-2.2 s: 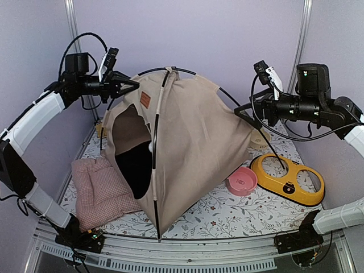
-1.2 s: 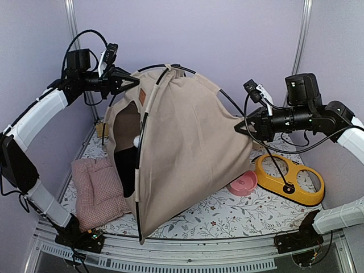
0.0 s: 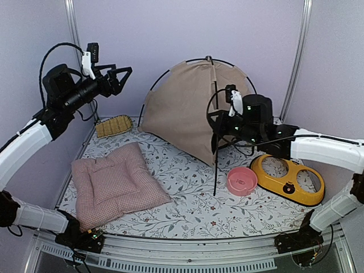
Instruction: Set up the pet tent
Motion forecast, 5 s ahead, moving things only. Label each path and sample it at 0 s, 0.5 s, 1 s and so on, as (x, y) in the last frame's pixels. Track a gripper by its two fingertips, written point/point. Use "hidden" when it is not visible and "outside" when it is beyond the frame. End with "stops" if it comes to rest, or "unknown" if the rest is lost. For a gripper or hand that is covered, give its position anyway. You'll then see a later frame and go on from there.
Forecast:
beige fabric pet tent: (197, 109) (191, 117) (191, 117) (191, 117) (190, 116) (188, 113) (185, 129) stops
robot's left gripper: (116, 66)/(131, 70) (122, 128)/(136, 128) (137, 146)/(150, 146) (140, 152)/(153, 152) (137, 157)/(149, 157) (139, 160)/(151, 162) (140, 160)/(151, 162) (137, 159)/(149, 161) (139, 158)/(151, 162) (153, 164)/(163, 170) (158, 170)/(167, 176)
robot's right gripper: (208, 116)/(209, 116) (178, 120)/(193, 122) (193, 157)/(209, 156) (185, 178)/(194, 175) (173, 180)/(178, 179) (161, 157)/(166, 156) (167, 172)/(175, 172) (161, 203)/(170, 200) (162, 205)/(168, 202) (170, 195)/(178, 192) (182, 186)/(190, 183)

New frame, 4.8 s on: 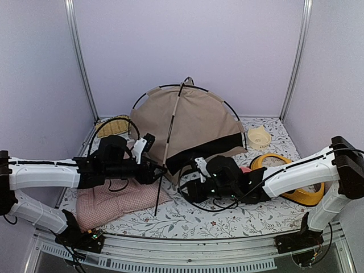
beige fabric pet tent: (185, 129) (185, 129) (187, 126) (189, 121) (190, 119) (190, 119) (190, 116) (188, 113) stops
robot's left gripper: (158, 165)/(167, 171) (159, 174)/(167, 180) (166, 178)/(167, 179) (178, 162)/(178, 163) (179, 162)/(179, 162) (176, 157)/(180, 159) (153, 159)/(163, 163) (160, 163)/(171, 167) (172, 156)/(182, 161) (176, 152)/(184, 153) (179, 156)/(179, 156)
robot's right gripper: (178, 190)/(187, 187) (181, 185)/(190, 182) (178, 186)/(187, 183) (170, 186)/(178, 182) (170, 183)/(174, 182) (170, 181)/(170, 181) (171, 174)/(171, 174) (166, 163)/(167, 163) (161, 156)/(161, 156) (160, 154)/(160, 155) (164, 152)/(164, 152)

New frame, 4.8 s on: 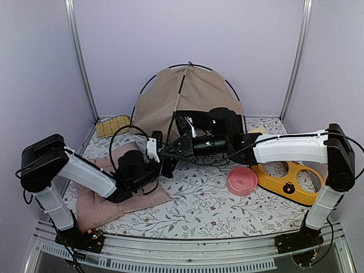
robot's left gripper: (180, 153)/(180, 153) (173, 161)/(173, 161) (172, 167)/(172, 167) (171, 167)/(171, 167) (171, 167)/(171, 167) (171, 168)/(171, 168) (171, 169)/(171, 169) (171, 170)/(171, 170) (171, 170)/(171, 170) (172, 170)/(172, 170) (174, 170)/(174, 170)
robot's right gripper: (162, 153)/(162, 153) (166, 149)/(167, 149) (172, 143)/(172, 143) (175, 142)/(175, 142) (175, 141)/(176, 141) (176, 140)/(176, 140) (176, 141)/(177, 141) (181, 146)/(181, 146) (182, 147)/(183, 147) (182, 144)/(182, 144) (180, 142)/(180, 142)

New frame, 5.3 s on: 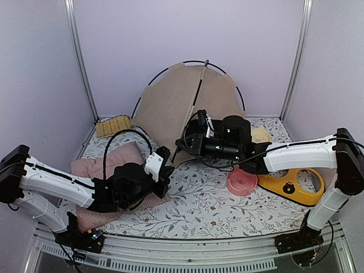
robot's left gripper: (173, 169)/(173, 170) (173, 169)/(173, 169) (173, 169)/(173, 169) (172, 169)/(172, 169) (172, 169)/(172, 169) (172, 169)/(172, 169) (173, 167)/(173, 167) (173, 168)/(173, 168) (172, 167)/(172, 167) (168, 166)/(171, 168) (163, 165)/(170, 170)

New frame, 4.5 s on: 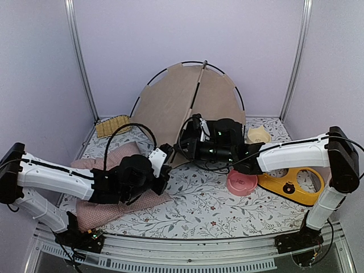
beige fabric pet tent: (188, 114) (188, 113) (189, 113) (189, 112) (189, 112) (189, 112) (187, 112) (184, 122) (183, 128) (189, 120) (193, 111)
robot's left gripper: (169, 167)/(170, 168) (162, 163)/(170, 167) (168, 170)/(174, 174) (167, 167)/(172, 170) (172, 167)/(172, 167) (170, 165)/(170, 165) (161, 159)/(166, 161) (141, 147)/(156, 150) (153, 104)/(168, 105) (167, 103)/(168, 103) (168, 80)/(169, 80)
robot's right gripper: (176, 147)/(176, 147) (176, 146)/(176, 146) (175, 143)/(176, 144) (176, 144)/(177, 144) (176, 144)/(177, 144) (174, 144)/(175, 144) (171, 147)/(179, 148) (183, 124)/(200, 125) (209, 108)/(228, 111) (218, 105)/(239, 107) (235, 92)/(255, 95)

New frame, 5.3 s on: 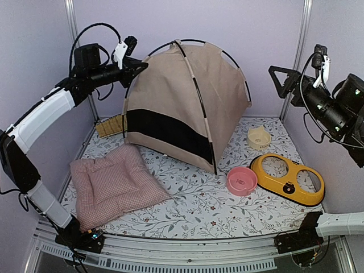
beige fabric pet tent: (185, 107) (185, 129) (186, 137) (188, 136) (190, 135) (192, 137) (195, 148) (198, 158) (201, 153) (202, 124) (203, 105)
robot's left gripper: (147, 65)/(147, 65) (126, 73)/(126, 74) (121, 78)/(121, 79) (134, 86)/(133, 87) (135, 88)/(134, 88) (131, 89)/(130, 90) (131, 90)/(131, 91) (133, 89)/(129, 93) (125, 73)/(111, 91) (100, 55)/(111, 65) (91, 75)/(107, 75)
robot's right gripper: (269, 69)/(287, 74) (272, 68)/(288, 66) (232, 95)/(245, 83) (222, 92)/(236, 81) (236, 69)/(256, 64) (237, 65)/(254, 57) (217, 82)/(222, 70) (215, 89)/(215, 89) (221, 91)/(221, 90) (233, 72)/(234, 72) (183, 76)/(188, 76)

